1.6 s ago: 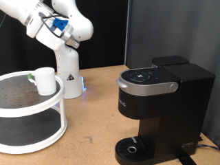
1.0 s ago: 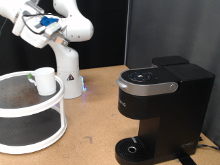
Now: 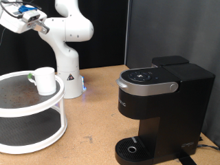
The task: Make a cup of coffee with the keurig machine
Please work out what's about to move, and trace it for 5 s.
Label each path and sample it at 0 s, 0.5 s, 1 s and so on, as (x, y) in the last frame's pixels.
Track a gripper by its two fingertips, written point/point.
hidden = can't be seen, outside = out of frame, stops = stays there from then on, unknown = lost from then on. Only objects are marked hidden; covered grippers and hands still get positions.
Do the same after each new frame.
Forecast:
white mug with green-marked handle: (44, 81) (44, 81) (44, 81) (44, 81) (44, 81) (44, 81) (44, 81) (44, 80) (44, 77) (43, 75) (44, 68)
robot gripper: (46, 32)/(48, 30) (34, 33)/(37, 30) (24, 38)/(27, 35) (17, 50)/(23, 46) (15, 61)/(25, 55) (19, 70)/(30, 62) (23, 79)/(35, 68) (26, 81)/(37, 71) (28, 78)/(35, 71) (30, 75)/(33, 71) (32, 67)/(34, 64)

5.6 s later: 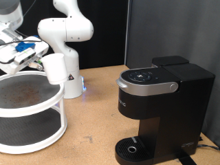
white mug with green-marked handle: (54, 68) (72, 78) (78, 83) (86, 97) (93, 114) (103, 128) (117, 134) (129, 134) (132, 135) stops
robot gripper: (41, 68)/(44, 65) (59, 77)/(62, 74) (65, 82)/(68, 78) (73, 95)/(76, 92) (80, 111)/(83, 108) (90, 125)/(92, 122) (104, 132)/(106, 128) (116, 133)/(118, 129) (118, 134)/(122, 127) (112, 135)/(118, 120) (105, 126)/(112, 109)

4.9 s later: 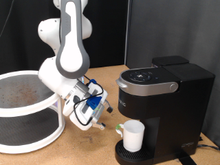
robot gripper: (104, 128)/(111, 110) (110, 119)/(115, 102) (111, 103)/(114, 85) (110, 92)/(111, 78) (111, 77)/(110, 64) (114, 52)/(114, 42) (116, 33)/(115, 23) (122, 24)/(123, 17) (130, 27)/(129, 23) (141, 22)/(135, 20) (151, 19)/(141, 15)

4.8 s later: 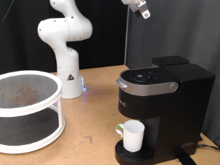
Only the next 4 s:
robot gripper: (148, 17)/(139, 16) (155, 21)/(143, 15) (155, 29)/(142, 19) (144, 48)/(133, 38) (140, 63)/(132, 56) (143, 69)/(139, 67) (144, 75)/(141, 73) (142, 76)/(139, 74) (140, 78)/(137, 76)

